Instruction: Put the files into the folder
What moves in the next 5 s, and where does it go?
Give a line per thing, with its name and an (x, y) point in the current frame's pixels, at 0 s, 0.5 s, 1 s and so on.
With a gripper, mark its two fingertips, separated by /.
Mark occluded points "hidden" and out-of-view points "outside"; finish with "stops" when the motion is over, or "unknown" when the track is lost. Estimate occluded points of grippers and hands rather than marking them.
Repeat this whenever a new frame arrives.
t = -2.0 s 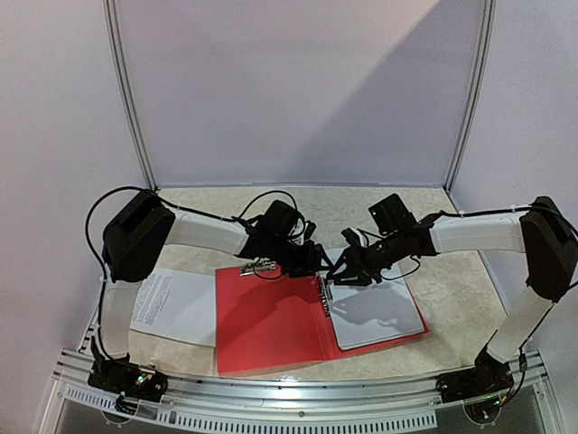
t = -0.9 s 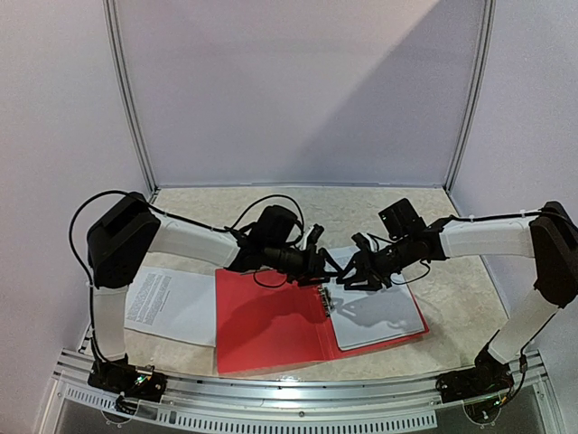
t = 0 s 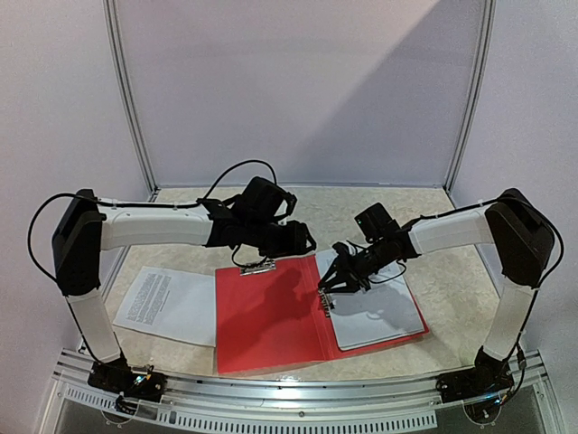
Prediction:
robot's left gripper: (296, 248)/(314, 245) (296, 248)/(314, 246) (295, 250)/(313, 247) (295, 252)/(313, 249) (295, 253)/(313, 250) (299, 274)/(315, 272) (310, 294)/(320, 292) (316, 291)/(320, 291) (321, 291)/(322, 291) stops
robot's right gripper: (319, 287)/(324, 291) (318, 288)/(321, 290) (317, 290)/(320, 293) (317, 291)/(320, 294) (318, 295)/(320, 296) (325, 305)/(326, 306) (326, 308)/(326, 309) (326, 309)/(327, 310) (331, 317)/(331, 317) stops

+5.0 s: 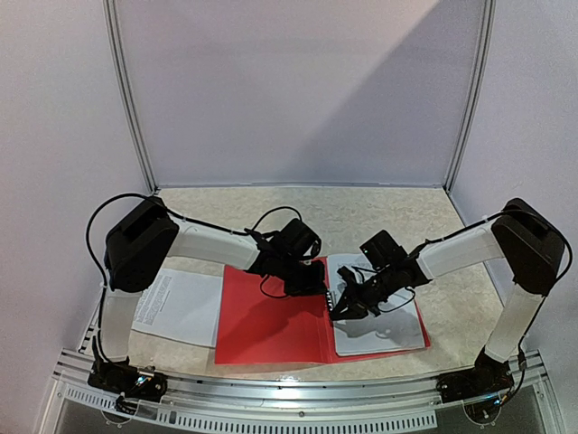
robot's right gripper: (334, 319)/(334, 319) (328, 325)/(328, 325) (321, 317)/(324, 319) (328, 316)/(332, 318) (321, 307)/(329, 313) (323, 293)/(330, 300) (323, 289)/(329, 295) (323, 284)/(329, 292) (321, 289)/(327, 295) (321, 293)/(324, 296) (317, 300)/(319, 303)

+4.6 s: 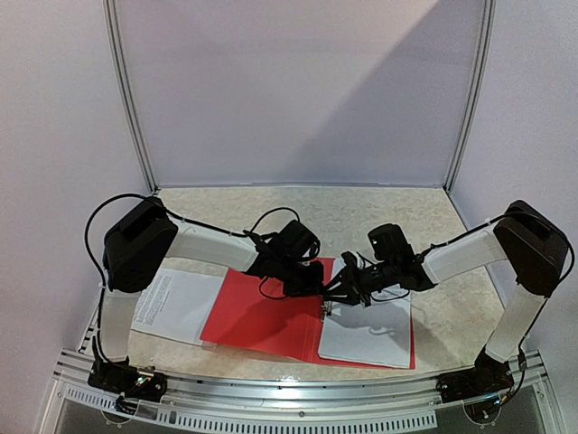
robot's left gripper: (323, 291)/(323, 291) (323, 290)/(323, 290) (322, 291)/(322, 291) (322, 292)/(322, 292) (323, 293)/(323, 293) (317, 294)/(317, 294) (316, 294)/(316, 294) stops
robot's right gripper: (321, 294)/(324, 297) (317, 302)/(319, 305) (320, 316)/(320, 316) (321, 324)/(321, 324) (325, 328)/(325, 328) (324, 330)/(324, 330) (317, 329)/(317, 329) (316, 326)/(316, 327) (317, 329)/(319, 330) (325, 340)/(326, 341) (320, 327)/(324, 330)

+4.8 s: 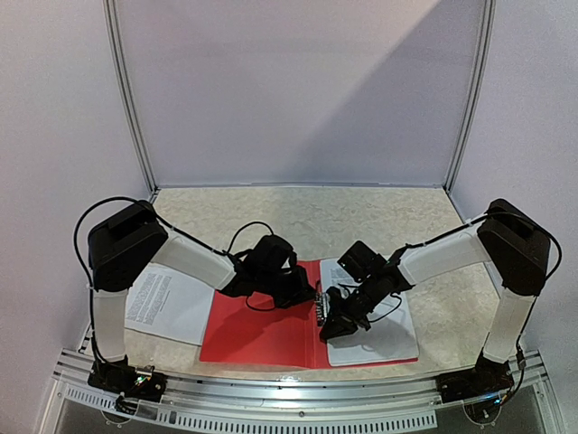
red folder: (310, 312) (310, 310) (311, 308) (311, 308) (304, 307) (306, 304) (311, 304) (316, 303) (322, 303) stops
stack of printed papers: (365, 307) (365, 302) (366, 298) (366, 297) (358, 296) (359, 293) (364, 291) (369, 290) (374, 289) stops
robot's left gripper: (315, 294)/(315, 294) (309, 294)/(309, 294) (303, 290)/(320, 281) (257, 254)/(294, 248) (184, 319)/(219, 317) (206, 313)/(237, 309) (212, 314)/(242, 310) (220, 314)/(251, 312) (201, 307)/(239, 311) (274, 214)/(299, 213) (295, 251)/(309, 251)
robot's right gripper: (321, 336)/(324, 337) (327, 287)/(336, 293) (393, 277)/(411, 286) (396, 299)/(421, 306) (374, 297)/(398, 301) (373, 290)/(399, 292) (376, 288)/(403, 290) (379, 285)/(409, 280) (392, 278)/(425, 271) (370, 250)/(393, 254) (328, 285)/(339, 290)

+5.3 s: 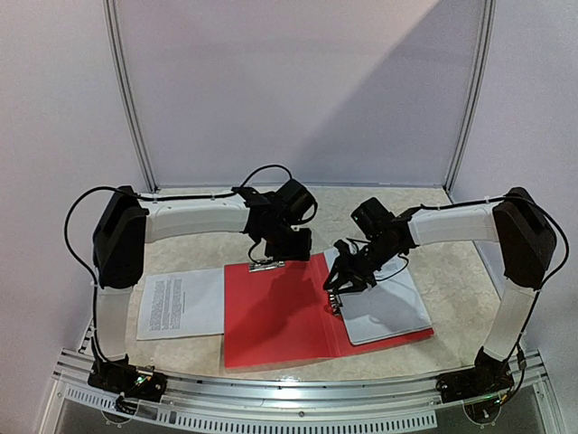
robot's left gripper: (294, 256)/(308, 256) (299, 256)/(312, 255) (301, 256)/(315, 255) (304, 258)/(318, 257) (307, 258)/(320, 257) (307, 259)/(321, 257) (309, 263)/(323, 262) (319, 286)/(330, 285) (314, 277)/(335, 272) (323, 266)/(338, 261) (327, 269)/(342, 265)
robot's right gripper: (324, 288)/(333, 293) (324, 286)/(335, 293) (329, 287)/(334, 291) (332, 291)/(335, 293) (329, 284)/(335, 290) (330, 288)/(334, 291) (333, 292)/(333, 293) (339, 303)/(339, 304) (335, 289)/(337, 291) (357, 277)/(358, 279) (366, 284)/(367, 285)

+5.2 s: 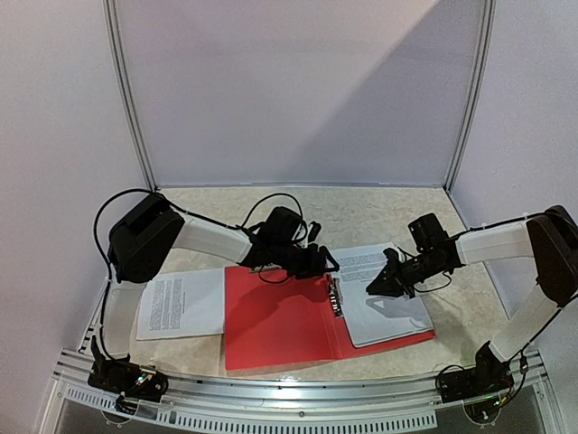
robot's left gripper: (323, 271)/(338, 267) (325, 273)/(339, 268) (328, 277)/(338, 272) (337, 268)/(345, 263) (333, 260)/(346, 255) (298, 253)/(317, 250) (297, 257)/(316, 254) (297, 260)/(316, 258) (297, 268)/(316, 265) (303, 280)/(319, 278) (304, 280)/(321, 278)
robot's right gripper: (368, 290)/(369, 291) (368, 290)/(369, 291) (369, 293)/(370, 295) (369, 295)/(370, 297) (358, 284)/(364, 293) (332, 280)/(337, 286) (327, 284)/(330, 288) (329, 290)/(330, 292) stops

